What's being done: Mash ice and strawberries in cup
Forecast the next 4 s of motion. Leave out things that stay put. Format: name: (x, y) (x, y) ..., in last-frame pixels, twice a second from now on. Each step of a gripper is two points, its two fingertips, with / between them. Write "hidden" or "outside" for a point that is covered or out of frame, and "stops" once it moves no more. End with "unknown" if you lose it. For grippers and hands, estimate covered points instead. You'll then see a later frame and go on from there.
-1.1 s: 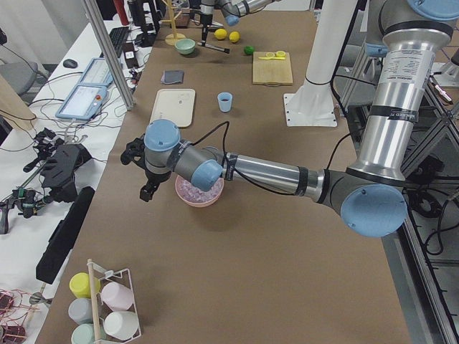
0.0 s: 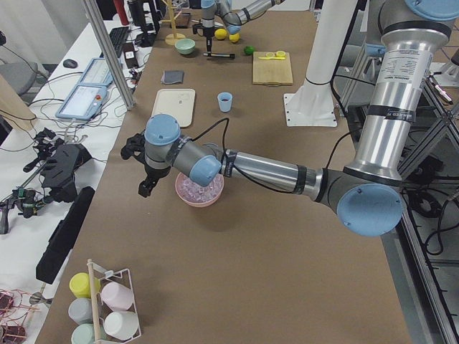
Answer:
robot's left gripper: (148, 194)/(163, 175) (151, 193)/(166, 174) (151, 194)/(166, 176) (146, 202)/(158, 180) (142, 216)/(152, 193) (146, 225)/(153, 201) (147, 231)/(153, 207) (147, 227)/(154, 204) (148, 225)/(154, 202)
robot's right gripper: (209, 57)/(209, 56) (208, 57)/(208, 53) (204, 45)/(205, 40) (202, 27)/(203, 22) (204, 13)/(205, 7) (210, 6)/(210, 0) (211, 5)/outside (212, 10)/(212, 3) (213, 13)/(212, 6)

